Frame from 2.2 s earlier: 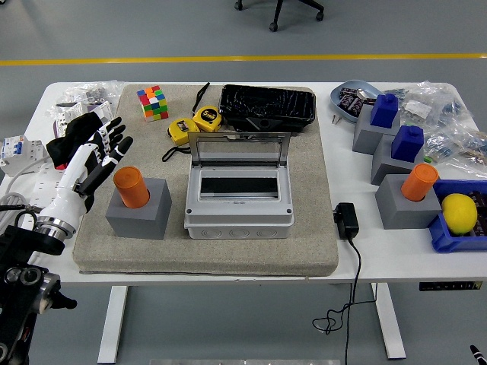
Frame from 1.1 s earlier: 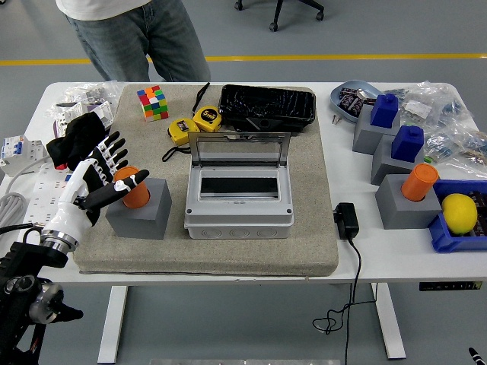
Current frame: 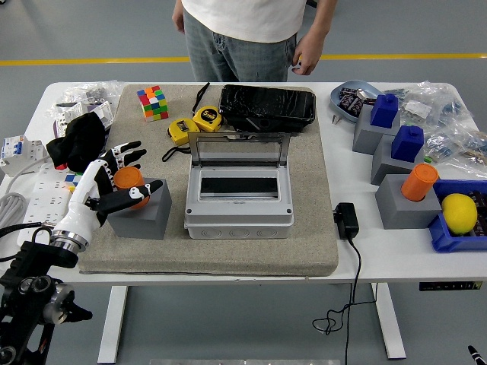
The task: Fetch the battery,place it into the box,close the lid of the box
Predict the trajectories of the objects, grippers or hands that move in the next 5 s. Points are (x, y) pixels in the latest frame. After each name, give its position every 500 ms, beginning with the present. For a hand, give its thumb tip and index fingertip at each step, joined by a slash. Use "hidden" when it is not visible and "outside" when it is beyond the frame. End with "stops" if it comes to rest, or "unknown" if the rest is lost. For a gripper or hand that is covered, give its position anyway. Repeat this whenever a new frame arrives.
orange cylindrical battery: (132, 187) (131, 187) (132, 187) (133, 187) (134, 186) (134, 188) (129, 188) (124, 186) (121, 177) (133, 156) (203, 161)
left robot hand: (161, 183)/(140, 143) (157, 183)/(138, 151) (164, 182)/(146, 153) (168, 181)/(151, 156) (170, 180)/(153, 162) (171, 181)/(152, 174) (166, 177)/(144, 176) (161, 169)/(138, 171) (156, 155)/(133, 159) (176, 135)/(150, 138) (258, 162)/(227, 139)
human hand on the left: (186, 27)/(182, 33) (184, 39)/(177, 44) (179, 42)/(175, 47) (175, 45)/(172, 49) (175, 50)/(171, 54) stops
human hand on the right: (294, 64)/(294, 71) (292, 40)/(295, 47) (292, 57)/(295, 62) (296, 70)/(300, 74) (299, 71)/(302, 76) (298, 72)/(301, 76) (298, 62)/(301, 70) (266, 80)/(267, 93) (233, 117)/(232, 135) (230, 137)/(229, 157) (229, 137)/(228, 157)

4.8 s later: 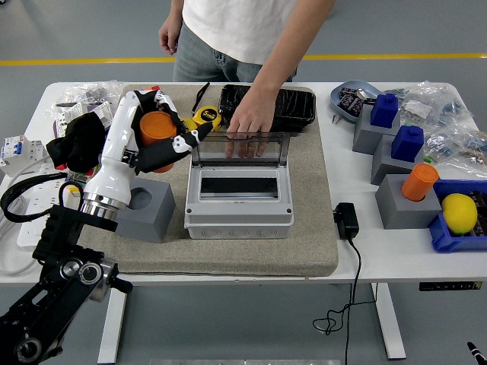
orange cylindrical battery: (157, 141) (254, 184) (275, 194) (267, 178) (256, 177) (255, 178) (251, 176) hidden hidden hidden hidden
left robot hand: (211, 125)/(181, 125) (310, 203)/(279, 158) (327, 217)/(304, 174) (318, 198)/(296, 159) (309, 192)/(285, 160) (308, 191)/(284, 162) (304, 192)/(283, 162) (302, 194)/(289, 164) (292, 156)/(275, 153) (187, 29)/(222, 30) (223, 48)/(225, 36)

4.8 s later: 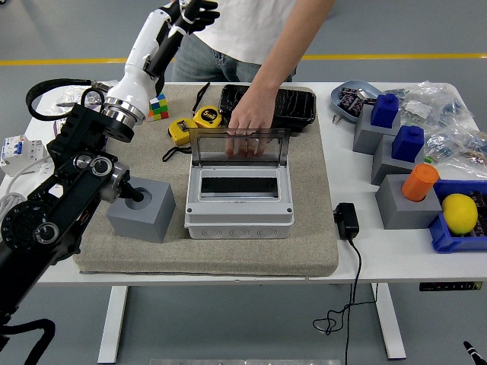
transparent box lid: (239, 147) (239, 147) (239, 147) (239, 149) (239, 153) (240, 158) (240, 169) (240, 181) stops
left robot hand: (199, 0)/(216, 4) (258, 119)/(237, 84) (251, 143)/(234, 104) (248, 164)/(233, 124) (245, 179)/(227, 138) (242, 188)/(220, 147) (250, 204)/(233, 164) (248, 181)/(233, 146) (110, 85)/(109, 71) (18, 77)/(24, 73) (11, 99)/(34, 102)
human hand on the left: (174, 52)/(170, 56) (173, 52)/(169, 56) (173, 52)/(169, 56) (172, 52)/(169, 56) (169, 49)/(165, 53) (165, 40)/(163, 44) (160, 25)/(158, 29) outside outside outside outside
human hand on the right: (230, 137)/(229, 156) (230, 137)/(228, 155) (230, 137)/(229, 155) (230, 137)/(229, 156) (230, 139)/(229, 157) (228, 140)/(229, 157) (227, 137)/(229, 157) (213, 101)/(222, 110) outside outside outside

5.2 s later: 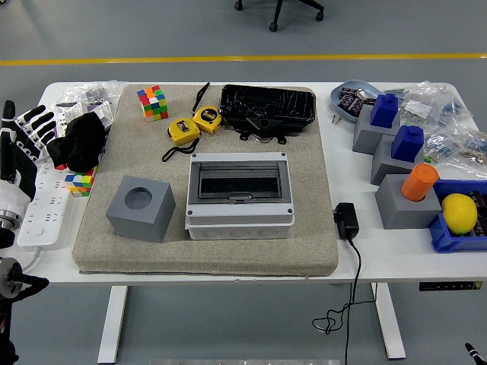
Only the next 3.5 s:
left robot hand: (9, 102)/(44, 107) (20, 99)/(54, 104) (19, 94)/(52, 97) (21, 92)/(55, 96) (37, 91)/(72, 95) (39, 96)/(71, 100) (62, 105)/(86, 107) (65, 106)/(87, 109)
right robot hand: (466, 344)/(485, 359) (470, 341)/(485, 355) (460, 325)/(485, 338) (466, 322)/(485, 335) (465, 309)/(485, 322) (467, 317)/(485, 330) (468, 342)/(485, 353) (466, 363)/(485, 363)

